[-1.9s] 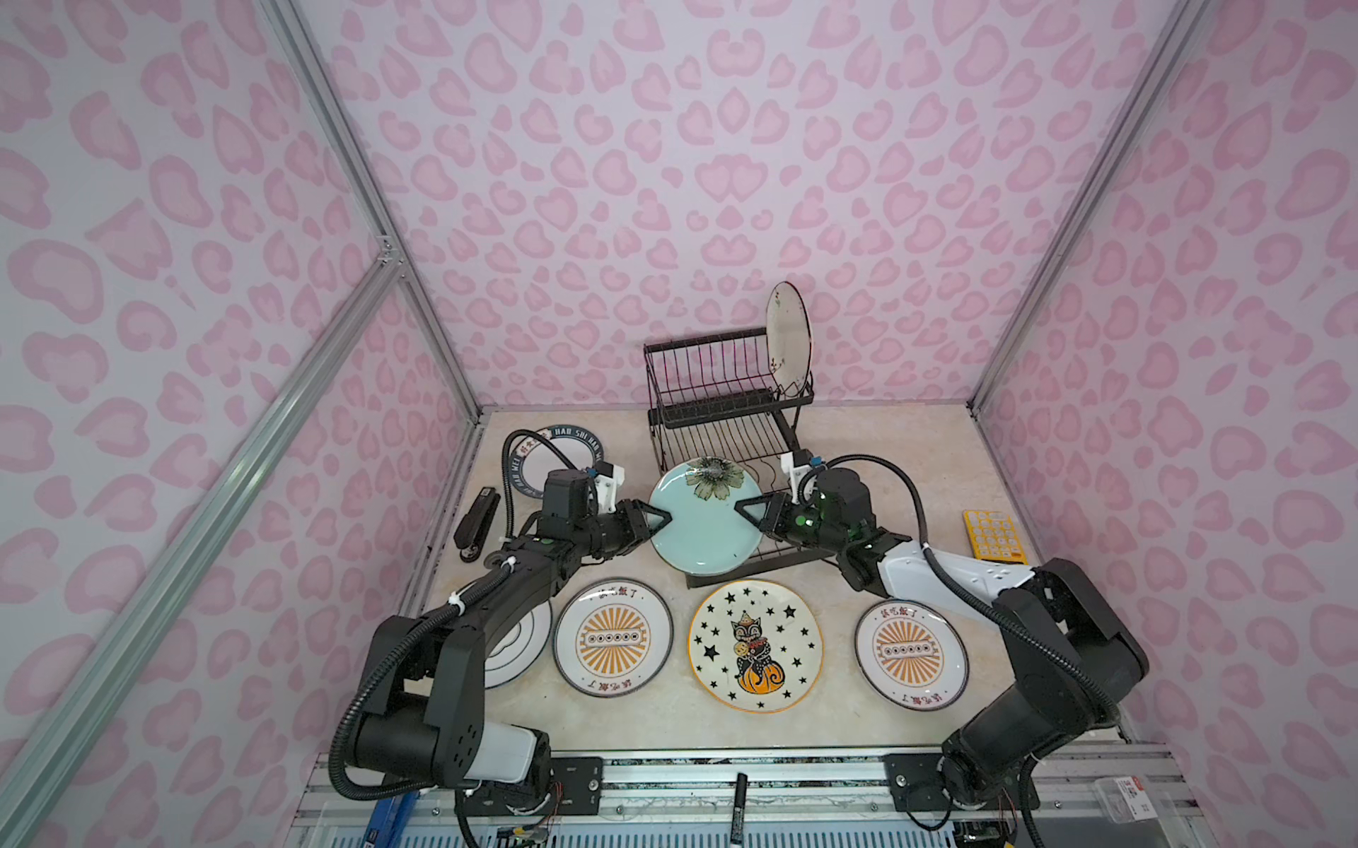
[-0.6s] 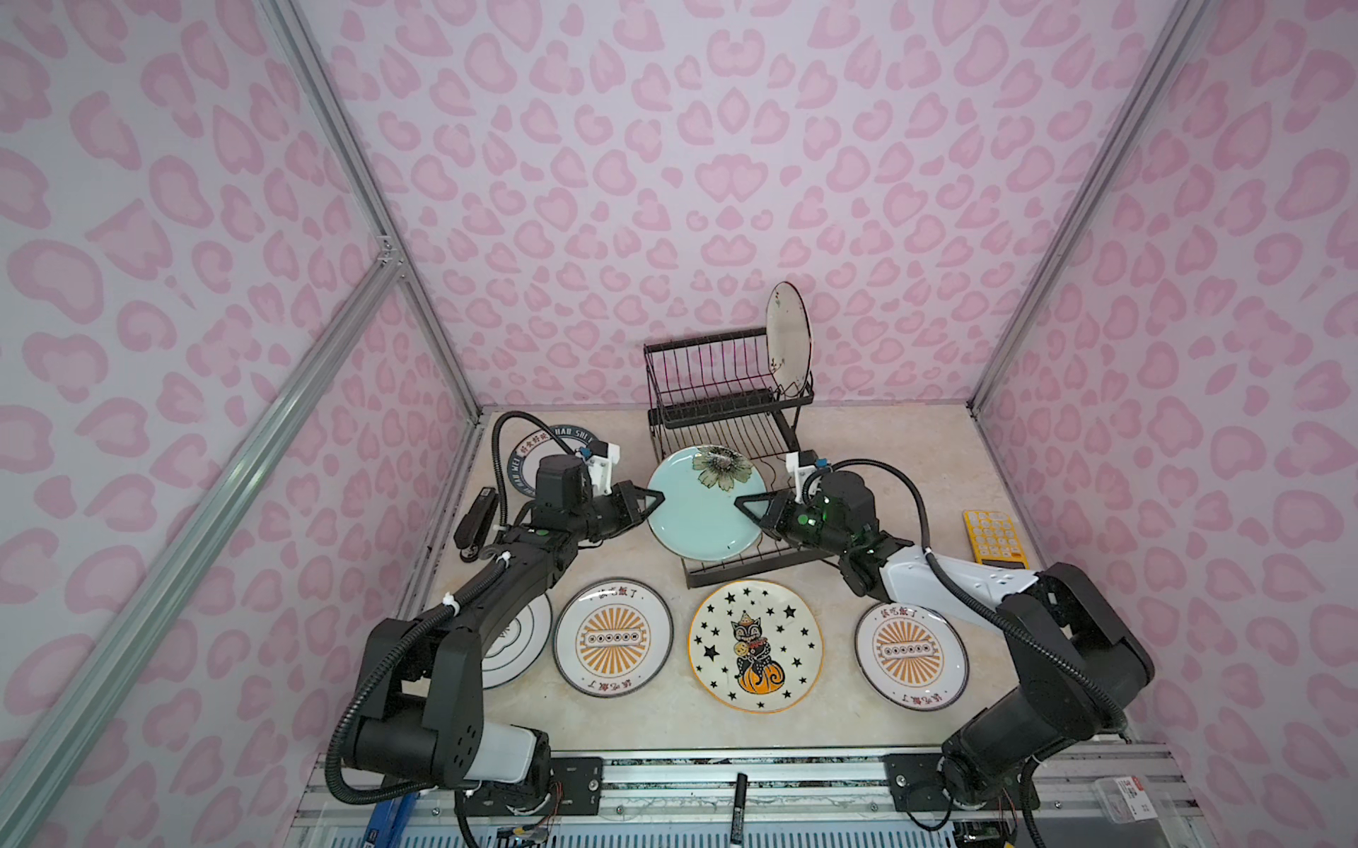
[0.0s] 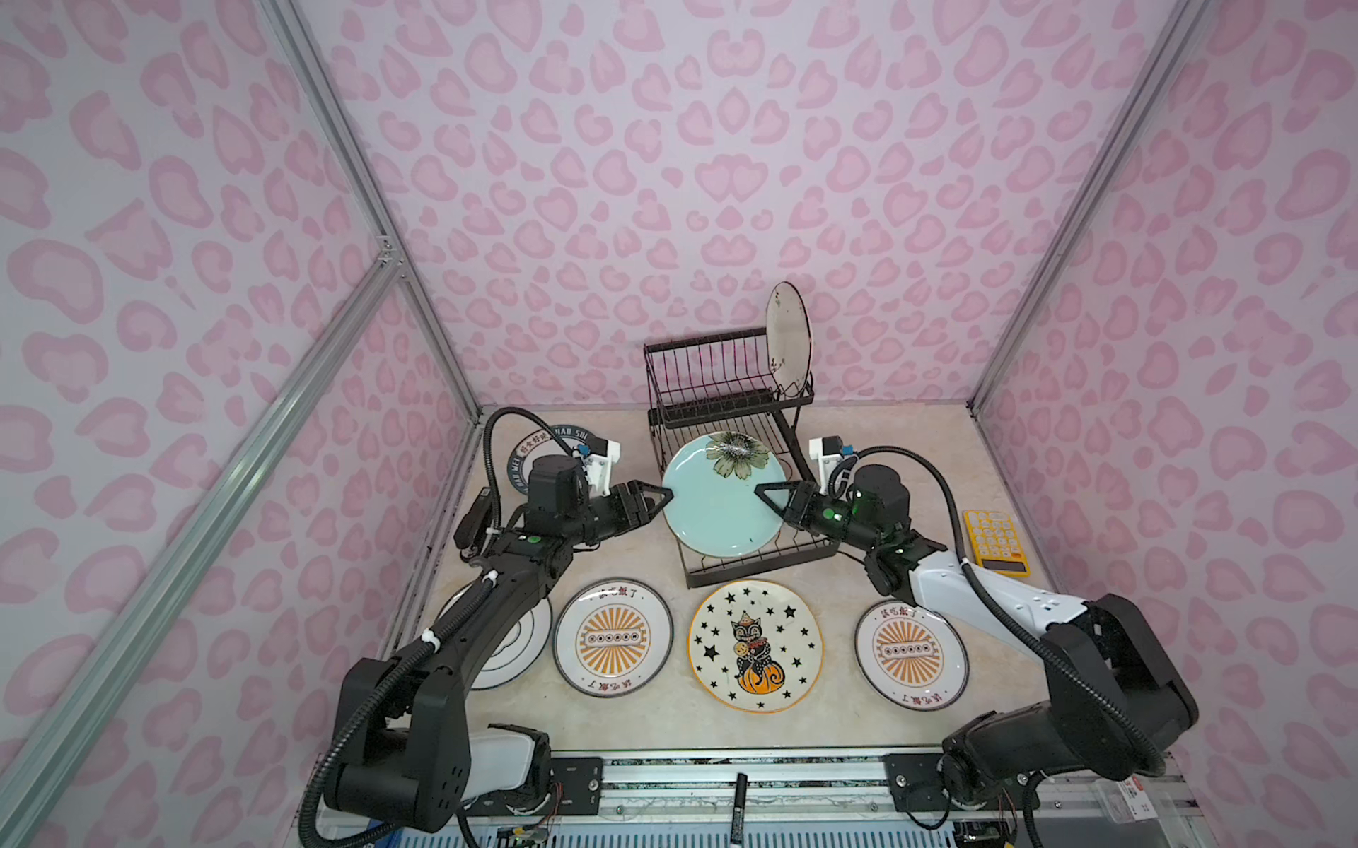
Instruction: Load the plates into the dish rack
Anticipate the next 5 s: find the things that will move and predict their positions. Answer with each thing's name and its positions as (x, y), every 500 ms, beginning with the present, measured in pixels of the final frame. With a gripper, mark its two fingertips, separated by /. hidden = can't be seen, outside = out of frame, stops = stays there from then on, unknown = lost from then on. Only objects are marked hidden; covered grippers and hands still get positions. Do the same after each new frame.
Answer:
mint green flower plate: (724, 494) (762, 449) (765, 373) (767, 309) (758, 301) (755, 320) (755, 335) (759, 341) stops
robot's left gripper: (654, 502)/(671, 494) (638, 500)/(656, 493) (633, 506)/(652, 500) (630, 523)/(648, 517) stops
robot's right gripper: (759, 488)/(760, 489) (799, 443)/(801, 443) (814, 346)/(818, 346) (793, 299)/(798, 299) (783, 293)/(788, 292) (778, 308)/(783, 307) (777, 324)/(782, 323) (779, 330)/(783, 329) (776, 335)/(783, 334) (769, 320)/(797, 316) (779, 307)/(817, 305)

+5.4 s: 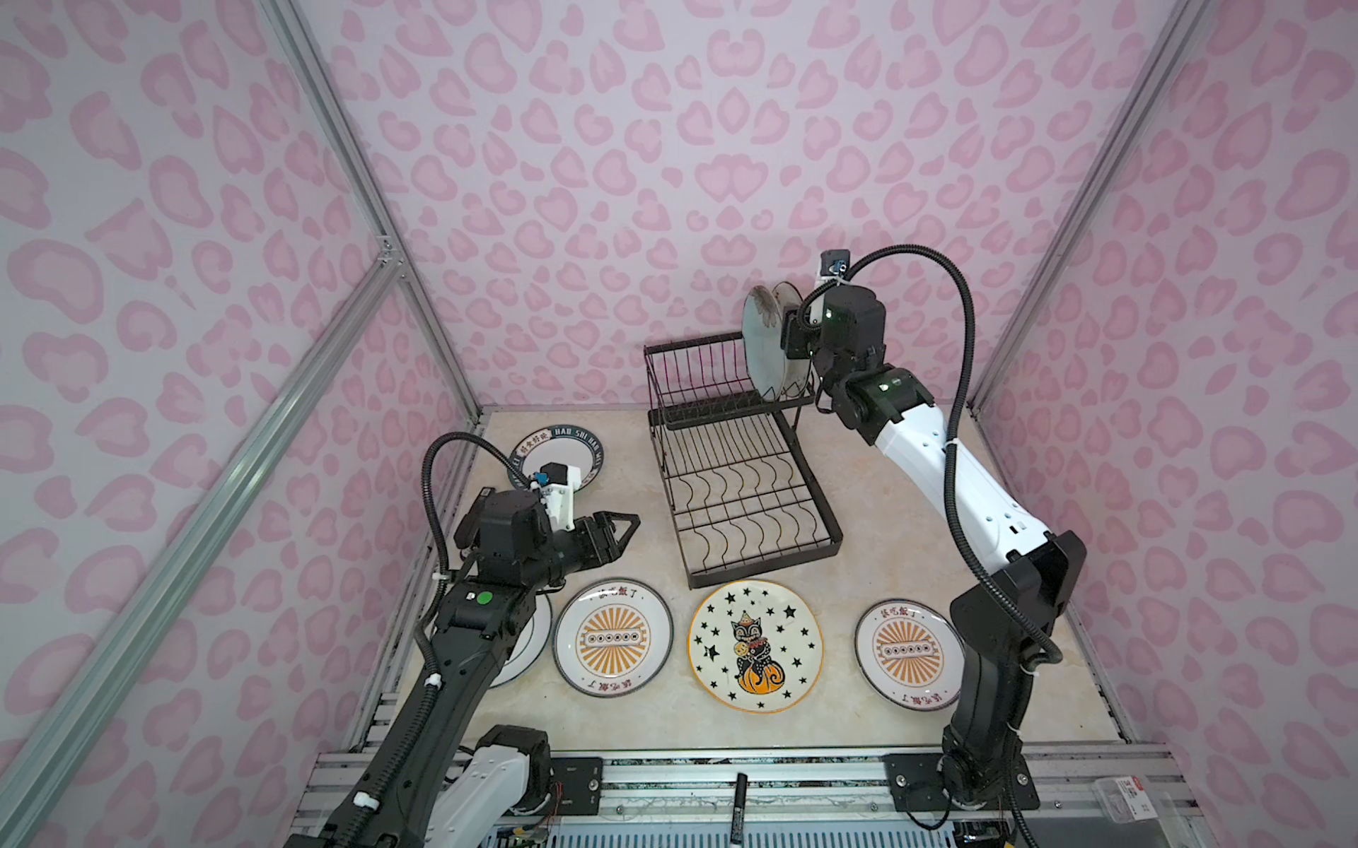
robot's left gripper: (615, 525)/(637, 519) (608, 522)/(634, 514) (617, 530)/(641, 522) (627, 588)/(649, 577) (639, 644)/(662, 631) (656, 676)/(680, 661) (672, 672)/(697, 659) (679, 668)/(701, 656) (691, 661)/(708, 651) (700, 657)/(708, 653) (710, 648)/(715, 645)
robot's right gripper: (790, 305)/(831, 304) (836, 324)/(888, 325) (842, 427)/(888, 431) (824, 490)/(862, 496) (810, 507)/(844, 518) (801, 492)/(830, 504) (802, 492)/(831, 504) (811, 494)/(841, 506) (827, 497)/(858, 509) (832, 504)/(863, 517) (840, 532)/(873, 544)

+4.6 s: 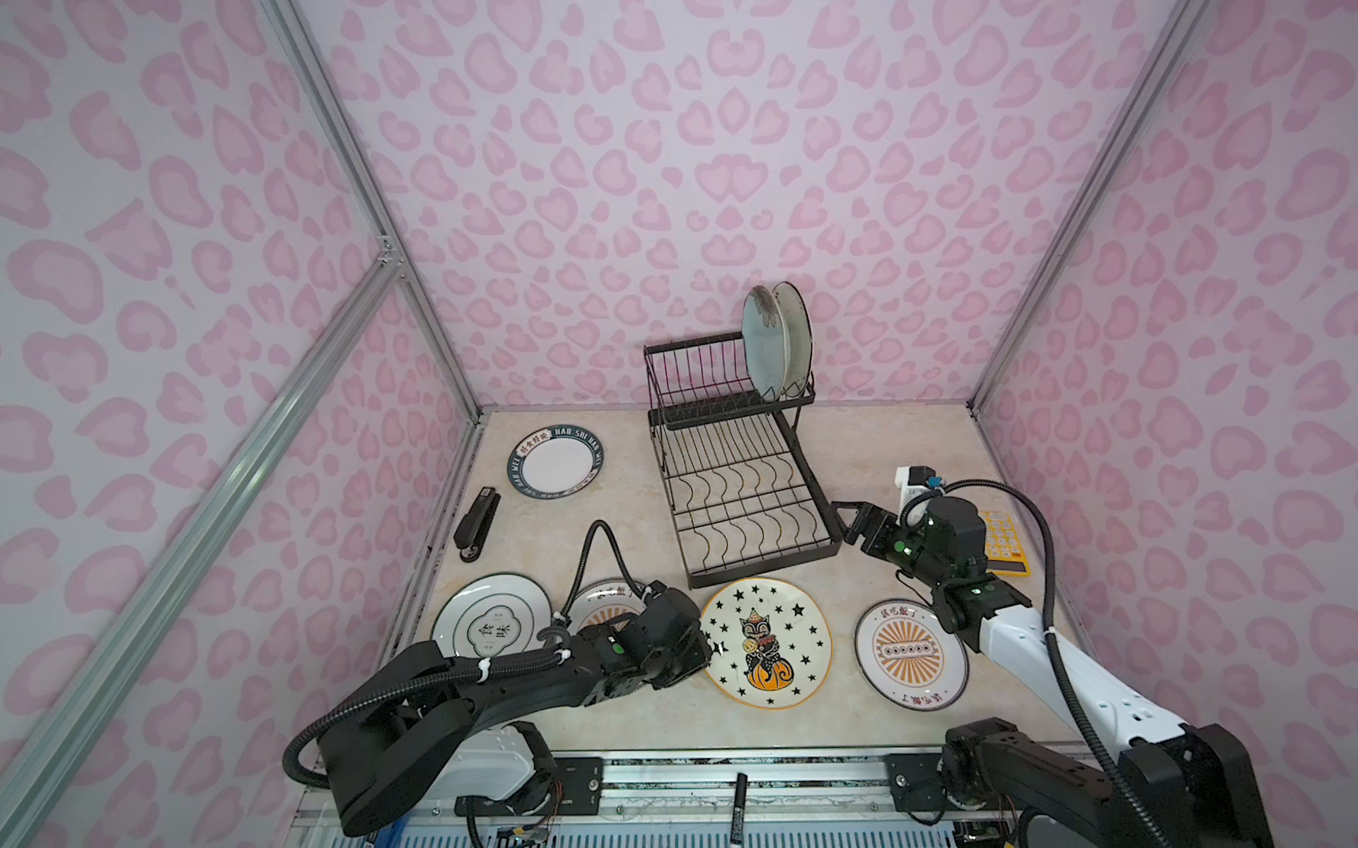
robot's left gripper: (703, 655)/(710, 651) (712, 647)/(717, 644) (719, 627)/(722, 625) (721, 612)/(723, 611) (718, 607)/(720, 605) (714, 603)/(717, 601) (714, 602)/(716, 601) (713, 603)/(715, 601) (711, 605)/(714, 603) (711, 605)/(713, 603) (724, 602)/(726, 600)
robot's right gripper: (833, 506)/(863, 519) (842, 535)/(875, 547) (847, 539)/(881, 552) (850, 540)/(884, 554) (847, 554)/(880, 570) (836, 606)/(862, 634) (819, 649)/(839, 677) (818, 647)/(829, 664) (817, 655)/(821, 662) (822, 648)/(823, 649) (834, 645)/(835, 646)

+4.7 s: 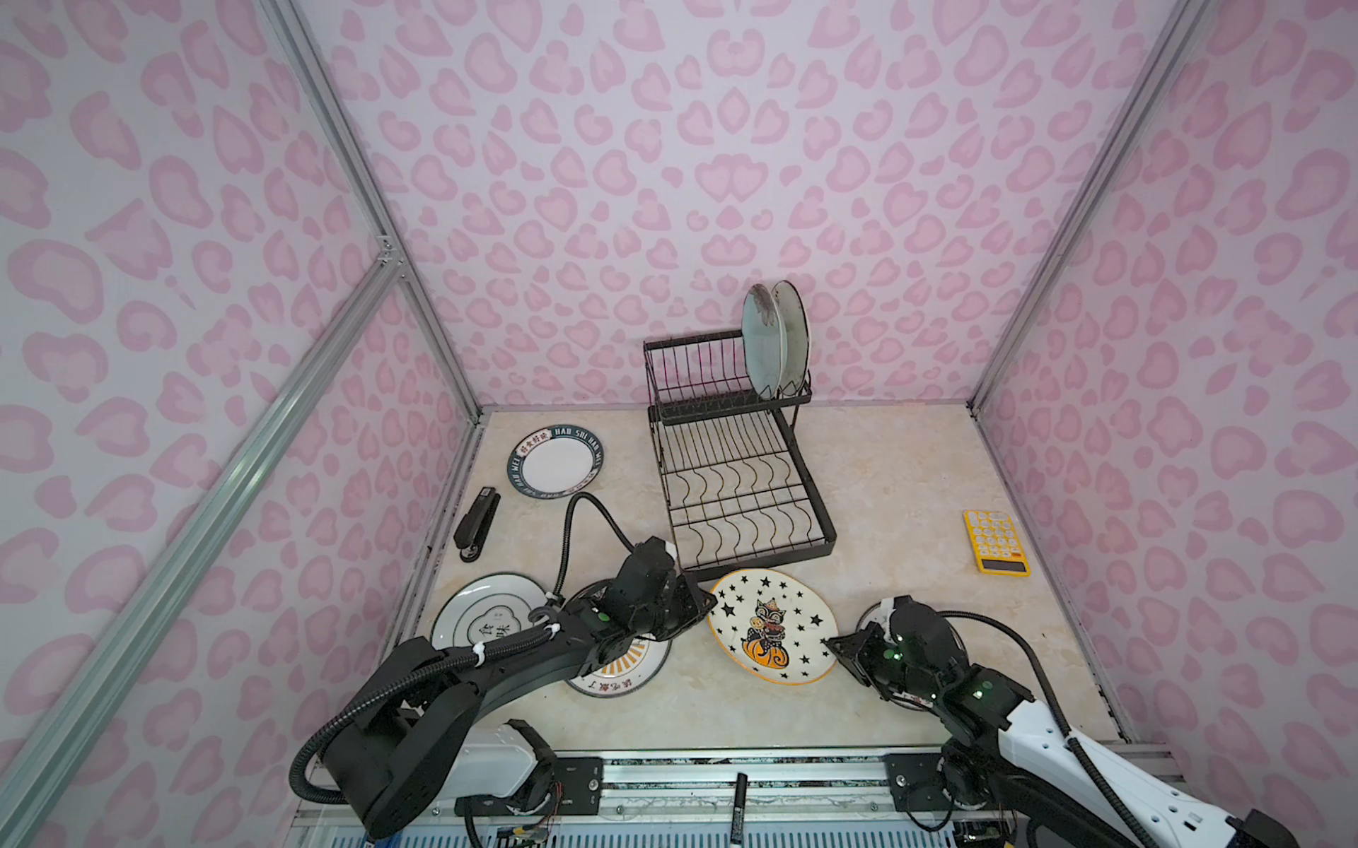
cat and stars plate: (772, 625) (778, 616) (780, 602) (763, 575) (730, 550) (718, 539) (716, 524) (715, 517) (717, 520) stops
robot's left gripper: (716, 603)/(719, 602) (725, 598)/(728, 596) (724, 583)/(726, 581) (703, 565)/(706, 564) (671, 548)/(674, 546) (660, 543)/(663, 542) (660, 531)/(662, 530) (661, 543)/(669, 539) (661, 546)/(668, 541) (659, 545)/(664, 542) (670, 540)/(675, 538)
robot's right gripper: (827, 646)/(828, 648) (836, 640)/(837, 641) (838, 618)/(840, 619) (822, 581)/(823, 582) (782, 551)/(783, 552) (770, 541)/(771, 541) (768, 521)/(769, 522) (766, 497)/(766, 497) (765, 500)/(765, 500) (762, 519)/(763, 520) (749, 529)/(752, 532)

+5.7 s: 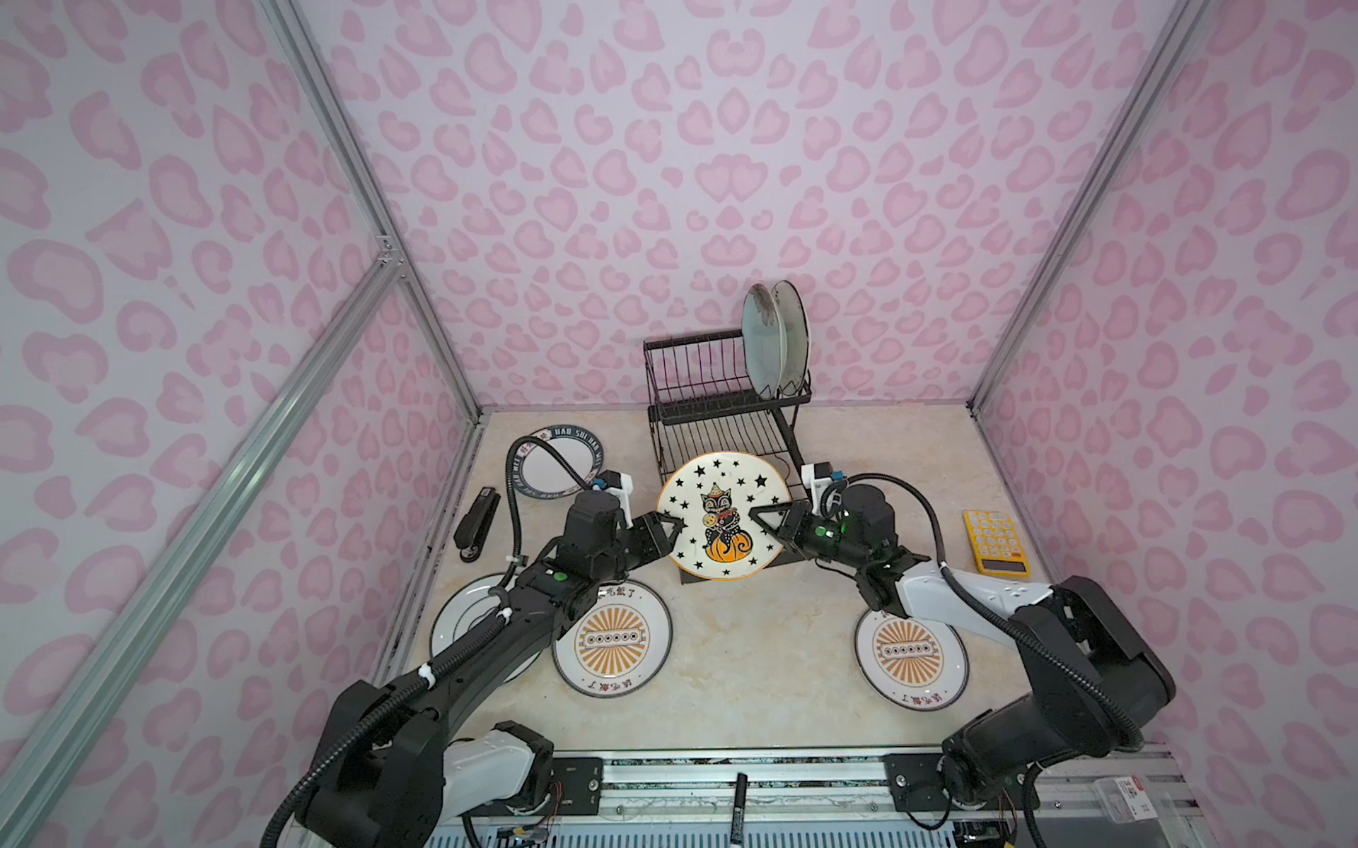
cat and stars plate: (726, 515) (727, 502) (729, 457) (733, 370) (737, 313) (737, 305) (729, 310) (725, 316) (724, 321) (726, 326) (727, 334)
robot's left gripper: (664, 531)/(683, 523) (650, 524)/(672, 514) (625, 523)/(649, 514) (622, 531)/(646, 522) (618, 537)/(643, 528) (618, 540)/(642, 531) stops
robot's right gripper: (750, 513)/(752, 515) (751, 508)/(752, 510) (764, 454)/(766, 455) (765, 365)/(768, 366) (762, 306)/(767, 306) (751, 290)/(756, 289) (748, 305)/(753, 304) (748, 308)/(753, 307) (745, 313)/(750, 312) (743, 316)/(748, 315) (740, 332)/(746, 331)

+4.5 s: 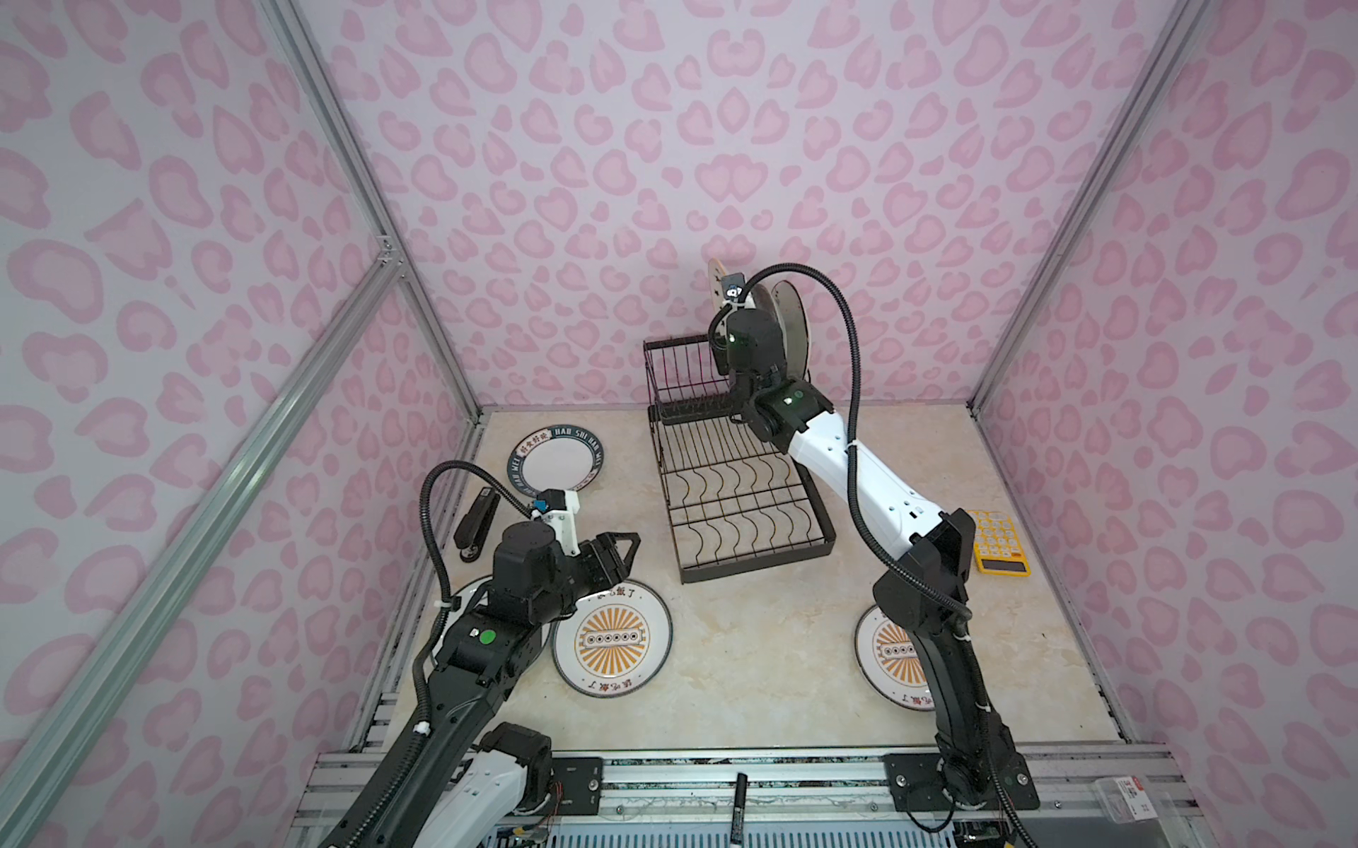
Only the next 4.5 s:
robot's left gripper: (613, 546)/(638, 537) (612, 547)/(637, 538) (612, 547)/(637, 537) (612, 547)/(637, 537) (610, 547)/(636, 537) (603, 545)/(631, 534) (581, 625)/(608, 603) (559, 683)/(587, 655) (567, 697)/(593, 668) (583, 683)/(604, 654)
robot's right gripper: (743, 316)/(748, 315) (740, 332)/(746, 331) (742, 334)/(747, 333) (735, 324)/(755, 320) (744, 309)/(769, 305) (770, 327)/(812, 321) (793, 444)/(827, 440) (752, 526)/(778, 523) (737, 532)/(761, 531) (738, 532)/(762, 531)

